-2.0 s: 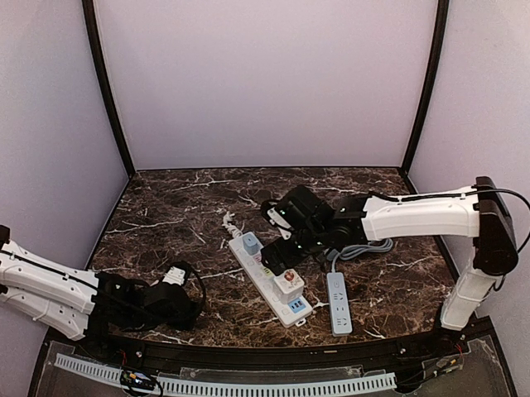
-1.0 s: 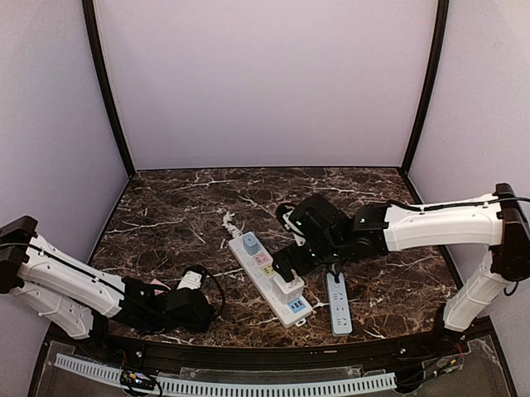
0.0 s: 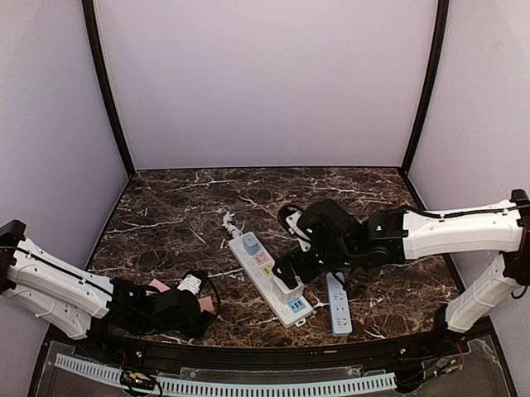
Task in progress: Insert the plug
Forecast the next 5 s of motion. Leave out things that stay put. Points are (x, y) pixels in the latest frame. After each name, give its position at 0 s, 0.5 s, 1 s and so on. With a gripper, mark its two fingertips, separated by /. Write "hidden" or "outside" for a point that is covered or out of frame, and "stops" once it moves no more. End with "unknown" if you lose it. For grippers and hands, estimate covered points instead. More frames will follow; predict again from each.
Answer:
small pink plug: (205, 305) (222, 307) (222, 307) (224, 306) (231, 303) (249, 292) (261, 286) (262, 287) (262, 286) (261, 283) (259, 280)
left gripper: (207, 300)/(209, 318) (225, 301)/(230, 327) (224, 299)/(224, 321) (228, 301)/(230, 317) (233, 298)/(237, 314) (245, 284)/(254, 303) (255, 281)/(265, 300) (258, 280)/(267, 300) (258, 280)/(267, 300) (254, 276)/(267, 296) (251, 273)/(266, 293)
right gripper: (274, 269)/(291, 289) (282, 269)/(301, 289) (283, 270)/(302, 290) (279, 274)/(299, 294) (274, 277)/(293, 294) (251, 279)/(272, 289) (252, 288)/(268, 297) (255, 290)/(265, 299) (254, 290)/(265, 298) (250, 285)/(262, 292) (247, 283)/(261, 290)

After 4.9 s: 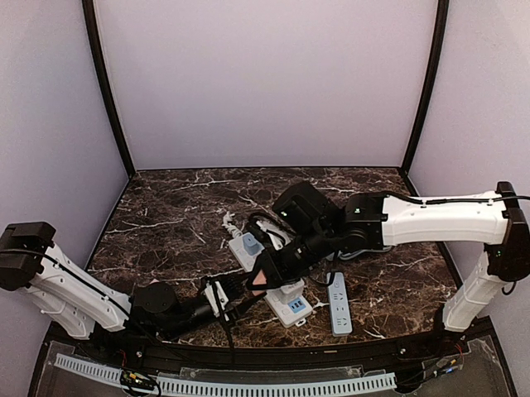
small pink plug: (259, 281) (257, 275) (260, 252) (266, 259) (269, 263) (270, 265) (270, 266) stops
left gripper: (252, 274)/(266, 293) (243, 264)/(265, 294) (196, 252)/(229, 279) (173, 243)/(208, 271) stops
right gripper: (248, 284)/(261, 290) (246, 278)/(258, 285) (252, 255)/(264, 258) (257, 260)/(271, 256) (261, 265)/(276, 260) (262, 266)/(277, 261) (262, 267)/(277, 262) stops

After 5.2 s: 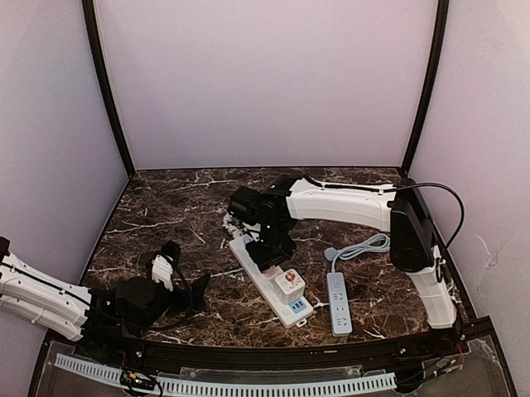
small pink plug: (271, 269) (271, 269) (268, 267) (256, 251) (251, 238) stops
pink cube adapter: hidden hidden hidden hidden (161, 299) (161, 299) (161, 299) (164, 300) (172, 305) (210, 297) (249, 284)
white power strip: (271, 280) (271, 280) (267, 277) (256, 262) (251, 250) stops
small blue plug: (251, 243) (251, 243) (248, 241) (240, 227) (238, 216) stops
white cube adapter: (289, 285) (289, 285) (285, 282) (271, 266) (264, 253) stops
left gripper: (174, 244)/(210, 273) (174, 244)/(210, 273) (173, 244)/(209, 273) (173, 239)/(207, 272) (170, 231)/(202, 270) (161, 253)/(184, 285) (157, 278)/(176, 296) (157, 291)/(177, 300) (162, 302)/(181, 312) (209, 289)/(212, 312) (251, 269)/(251, 300)
right gripper: (263, 270)/(279, 264) (263, 271)/(279, 264) (260, 269)/(276, 262) (245, 252)/(267, 246) (236, 238)/(265, 232) (250, 233)/(272, 236) (280, 242)/(298, 256) (301, 252)/(323, 273) (301, 254)/(324, 275) (309, 255)/(334, 277) (304, 263)/(330, 283)

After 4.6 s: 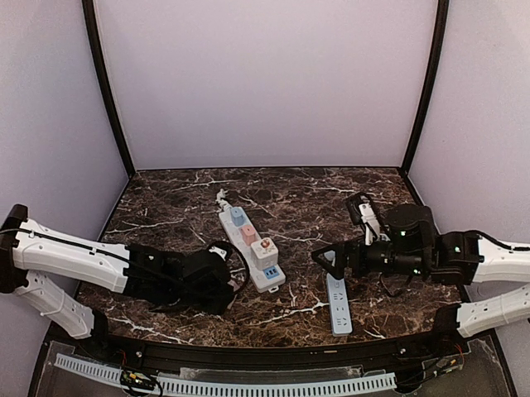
pink cube adapter: (224, 294) (259, 280) (284, 274) (289, 280) (290, 284) (318, 258) (352, 227) (370, 212) (366, 214) (357, 222) (340, 237)
blue-grey power strip: (339, 304) (339, 304) (339, 304) (339, 304) (339, 304) (339, 304) (339, 304) (339, 304) (337, 301) (332, 297) (304, 292)
left gripper: (225, 283)/(224, 310) (260, 264)/(261, 296) (285, 255)/(289, 289) (291, 261)/(298, 292) (292, 265)/(301, 294) (309, 268)/(318, 306) (322, 279)/(341, 312) (319, 297)/(356, 309) (321, 305)/(351, 310) (315, 304)/(339, 312) (282, 297)/(303, 316)
right gripper: (312, 255)/(338, 278) (301, 267)/(327, 286) (290, 272)/(316, 289) (286, 267)/(307, 286) (286, 267)/(304, 286) (313, 244)/(323, 266) (347, 214)/(351, 240) (366, 201)/(367, 226) (363, 204)/(364, 229) (353, 212)/(358, 236) (337, 228)/(347, 249)

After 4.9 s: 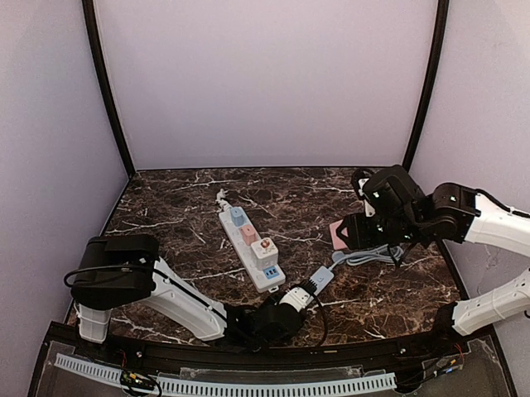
pink cube adapter: (342, 235) (323, 250) (318, 268) (314, 280) stops
left gripper: (284, 298)/(305, 314) (268, 293)/(293, 330) (259, 277)/(273, 317) (246, 260)/(261, 299) (242, 254)/(261, 291) stops
right gripper: (340, 226)/(349, 247) (319, 241)/(330, 260) (308, 264)/(327, 267) (302, 279)/(324, 273) (299, 277)/(321, 271) stops

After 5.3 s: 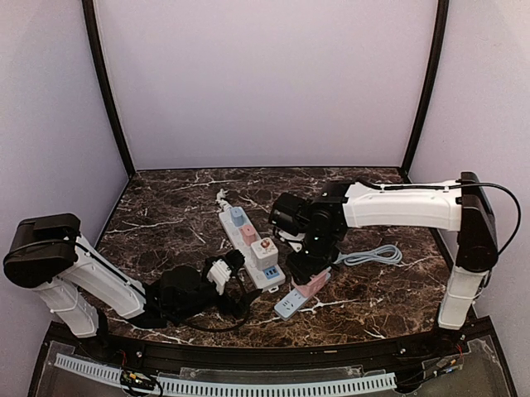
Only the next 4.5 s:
pink cube adapter: (311, 281) (310, 284) (310, 285) (310, 285) (310, 285) (312, 283) (322, 279) (337, 269) (344, 258) (343, 257)
blue-grey power strip: (302, 294) (302, 294) (302, 294) (302, 294) (302, 294) (304, 293) (315, 290) (329, 280) (336, 270) (336, 270)
left gripper: (240, 253)/(261, 289) (239, 253)/(261, 289) (239, 254)/(262, 291) (248, 261)/(267, 301) (270, 277)/(281, 318) (291, 286)/(293, 322) (305, 282)/(303, 312) (322, 271)/(318, 300) (330, 254)/(324, 288) (297, 213)/(302, 254)
right gripper: (297, 282)/(321, 272) (298, 286)/(321, 276) (298, 287)/(321, 277) (298, 287)/(322, 277) (296, 286)/(322, 277) (298, 272)/(323, 273) (317, 251)/(330, 268) (332, 241)/(343, 262) (339, 223)/(349, 246) (347, 195)/(353, 224)

